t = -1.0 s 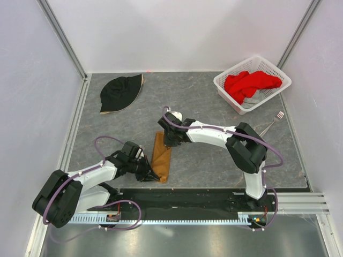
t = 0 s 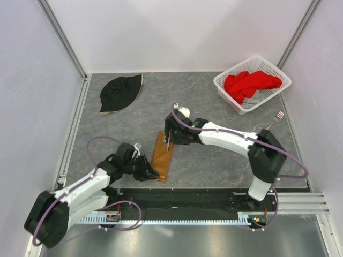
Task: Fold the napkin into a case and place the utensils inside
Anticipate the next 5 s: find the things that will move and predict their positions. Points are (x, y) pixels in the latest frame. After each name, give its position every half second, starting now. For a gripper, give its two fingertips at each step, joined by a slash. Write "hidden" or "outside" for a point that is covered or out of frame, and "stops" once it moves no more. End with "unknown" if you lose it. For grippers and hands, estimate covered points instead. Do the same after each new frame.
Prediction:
silver fork: (271, 124) (271, 124) (271, 124) (271, 126) (269, 131) (244, 142) (198, 147) (169, 133) (162, 135) (161, 141) hidden
robot's left gripper: (156, 177)/(159, 175) (156, 169)/(161, 166) (157, 160)/(163, 159) (157, 162)/(163, 160) (155, 165)/(161, 163) (149, 168)/(153, 166) (150, 175)/(150, 175) (152, 176)/(152, 176) stops
robot's right gripper: (165, 140)/(178, 141) (254, 124)/(268, 136) (266, 128)/(278, 138) (268, 126)/(275, 132) (269, 132)/(269, 132) (246, 139)/(246, 139) (197, 143)/(197, 143) (167, 131)/(167, 131) (161, 136)/(161, 136) (161, 140)/(161, 140) (162, 146)/(162, 146)

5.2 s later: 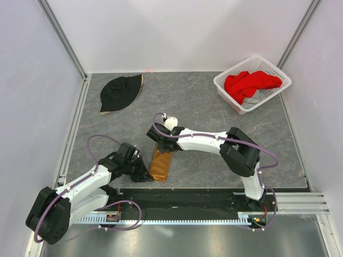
robot's right gripper: (163, 148)/(163, 148) (161, 151)/(164, 151) (161, 137)/(172, 138) (160, 132)/(170, 131) (159, 127)/(166, 126) (157, 129)/(164, 128) (159, 132)/(164, 131) (159, 135)/(164, 134) (165, 137)/(175, 136) (169, 155)/(174, 155) (161, 149)/(165, 149)

